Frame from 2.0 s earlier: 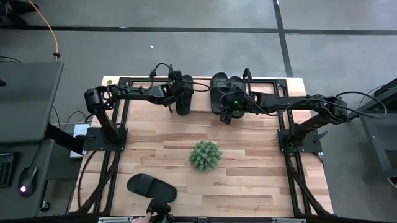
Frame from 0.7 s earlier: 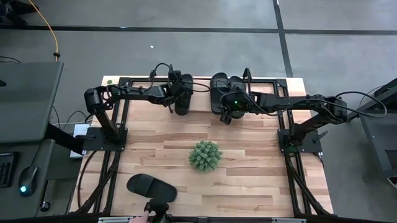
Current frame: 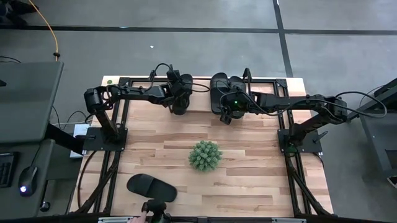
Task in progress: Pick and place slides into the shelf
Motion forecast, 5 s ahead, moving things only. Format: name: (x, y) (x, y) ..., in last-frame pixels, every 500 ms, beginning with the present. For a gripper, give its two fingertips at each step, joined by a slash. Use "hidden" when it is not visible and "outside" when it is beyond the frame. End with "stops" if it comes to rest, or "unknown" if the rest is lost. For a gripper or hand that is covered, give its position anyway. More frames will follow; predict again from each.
robot's left gripper: (180, 80)/(181, 85) (180, 81)/(181, 87) (180, 80)/(181, 87) (180, 83)/(181, 89) (180, 84)/(181, 91) (185, 89)/(186, 97) (182, 98)/(183, 105) (178, 113)/(179, 121) (171, 125)/(172, 133) (168, 138)/(168, 147) (163, 151)/(164, 160)
robot's right gripper: (217, 107)/(220, 101) (217, 107)/(220, 101) (217, 108)/(220, 101) (217, 108)/(220, 101) (218, 108)/(220, 101) (218, 108)/(220, 101) (216, 110)/(218, 104) (209, 119)/(211, 112) (205, 124)/(207, 116) (204, 126)/(206, 119) (205, 135)/(206, 127)

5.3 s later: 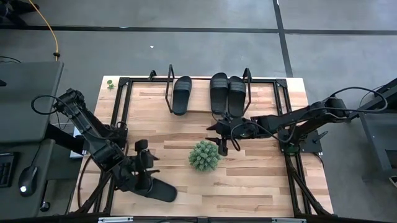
robot's left gripper: (159, 161)/(160, 170) (160, 176)/(160, 185) (161, 178)/(162, 186) (167, 192)/(165, 200) (170, 193)/(168, 201) (161, 179)/(163, 187) (156, 178)/(159, 185) (147, 179)/(150, 185) (148, 181)/(151, 186) (153, 188)/(156, 194) (164, 198)/(166, 205)

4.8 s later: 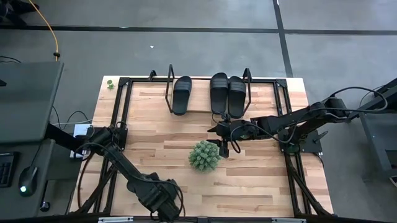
robot's left gripper: (160, 194)/(163, 201) (166, 198)/(168, 205) (154, 183)/(157, 189) (153, 182)/(156, 188) (158, 183)/(160, 190) (150, 180)/(153, 185) (147, 180)/(151, 185) (146, 180)/(149, 186) (142, 179)/(145, 184) (142, 180)/(143, 182) (141, 180)/(141, 181)

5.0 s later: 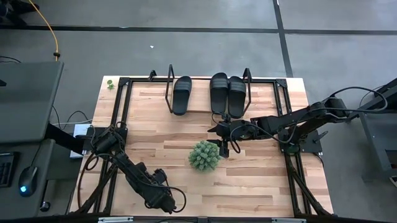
black slide sandal: (150, 185) (153, 187) (160, 192) (166, 188) (171, 175) (175, 162) (177, 148) (178, 138) (180, 131) (183, 134) (183, 135)
robot's left gripper: (141, 180)/(141, 181) (144, 182)/(144, 182) (157, 183)/(157, 183) (161, 177)/(161, 177) (166, 167)/(166, 167) (173, 149)/(173, 149) (176, 133)/(177, 133) (176, 122)/(176, 122) (181, 118)/(181, 118) (183, 120)/(183, 120) (183, 122)/(183, 122)
robot's right gripper: (207, 141)/(207, 132) (207, 141)/(207, 132) (207, 145)/(206, 136) (207, 146)/(206, 137) (205, 143)/(205, 134) (205, 143)/(204, 134) (206, 149)/(205, 140) (206, 149)/(205, 140) (204, 150)/(203, 141) (194, 155)/(193, 147) (193, 154)/(192, 146)

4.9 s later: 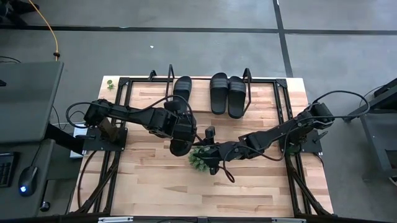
black slide sandal: (183, 135) (185, 137) (187, 138) (187, 139) (187, 139) (186, 139) (185, 140) (184, 128) (189, 119) (193, 112) (195, 104)
robot's left gripper: (183, 122)/(183, 122) (183, 123)/(183, 123) (188, 125)/(188, 125) (189, 126)/(189, 126) (189, 127)/(189, 127) (187, 125)/(187, 127) (180, 108)/(183, 118) (172, 108)/(175, 118) (169, 115)/(172, 125) (167, 123)/(168, 132) (165, 125)/(166, 134)
robot's right gripper: (193, 154)/(192, 146) (191, 152)/(190, 143) (189, 156)/(188, 148) (188, 154)/(186, 145) (187, 154)/(185, 145) (186, 151)/(186, 149) (186, 149)/(186, 146) (185, 138)/(184, 136) (188, 126)/(188, 124) (191, 121)/(191, 119) (195, 114)/(194, 112)

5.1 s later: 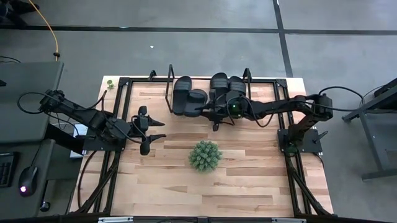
black slide sandal: (195, 103) (197, 94) (198, 91) (198, 91) (199, 93) stops
robot's right gripper: (195, 112)/(195, 110) (198, 102)/(198, 99) (197, 97)/(197, 95) (197, 98)/(197, 96) (198, 105)/(198, 103) (199, 104)/(198, 101) (199, 103)/(199, 101) (200, 105)/(200, 100) (200, 107)/(200, 99) (201, 108)/(201, 100) (202, 110)/(202, 102)

